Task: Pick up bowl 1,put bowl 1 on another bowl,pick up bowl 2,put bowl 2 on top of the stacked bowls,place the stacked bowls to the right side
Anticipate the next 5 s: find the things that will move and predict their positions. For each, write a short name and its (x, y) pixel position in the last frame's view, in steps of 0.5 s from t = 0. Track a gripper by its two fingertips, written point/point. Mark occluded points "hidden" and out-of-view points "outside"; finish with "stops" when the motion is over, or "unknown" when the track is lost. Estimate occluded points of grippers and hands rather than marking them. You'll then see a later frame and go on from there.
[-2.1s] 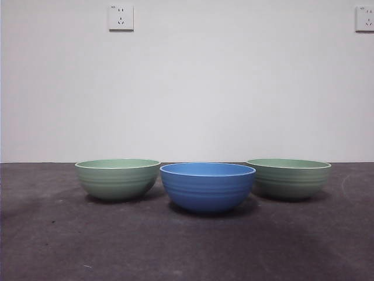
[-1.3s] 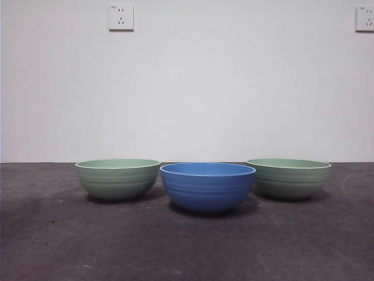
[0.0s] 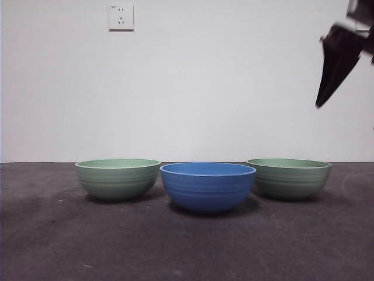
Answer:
green bowl: (289, 179) (289, 179) (287, 165) (272, 130) (213, 137) (208, 176) stops
green bowl: (118, 180) (118, 180) (118, 180) (118, 180) (118, 180) (118, 180) (118, 180) (116, 179) (114, 175) (126, 140) (191, 96)
left gripper: outside outside outside outside outside outside (29, 87)/(62, 76) (62, 147)/(91, 139) (75, 167)/(82, 165) (88, 133)/(95, 132) (151, 92)/(159, 89)
right gripper: (317, 107)/(373, 128) (309, 152)/(349, 163) (317, 154)/(327, 157) (303, 123)/(309, 123) (245, 125)/(254, 125) (239, 156)/(253, 157) (256, 65)/(286, 77) (288, 1)/(318, 12) (304, 0)/(333, 2) (307, 0)/(338, 7) (307, 0)/(339, 8)

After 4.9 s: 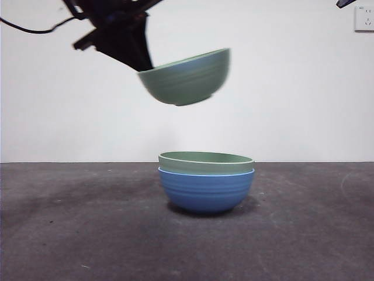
green bowl: (207, 176) (207, 176) (207, 176) (207, 176) (207, 176) (206, 173) (240, 137) (305, 161) (303, 168) stops
green bowl: (185, 77) (206, 145) (207, 164) (207, 164) (207, 164) (207, 161) (241, 125) (305, 149) (304, 158) (302, 161) (302, 161)
blue bowl: (207, 187) (207, 187) (207, 187) (207, 187) (207, 187) (205, 187) (238, 150) (304, 174) (302, 179) stops
left gripper: (144, 74)/(152, 71) (165, 136)/(176, 133) (159, 137)/(180, 133) (133, 43)/(163, 36) outside outside outside outside outside outside outside
right gripper: (307, 0)/(338, 7) (309, 0)/(341, 9) (305, 5)/(339, 16) (267, 55)/(315, 77) (227, 154)/(269, 174) (234, 163)/(257, 173) (268, 130)/(285, 138) (333, 153)/(350, 160) (330, 157)/(348, 166) (321, 139)/(350, 148) outside

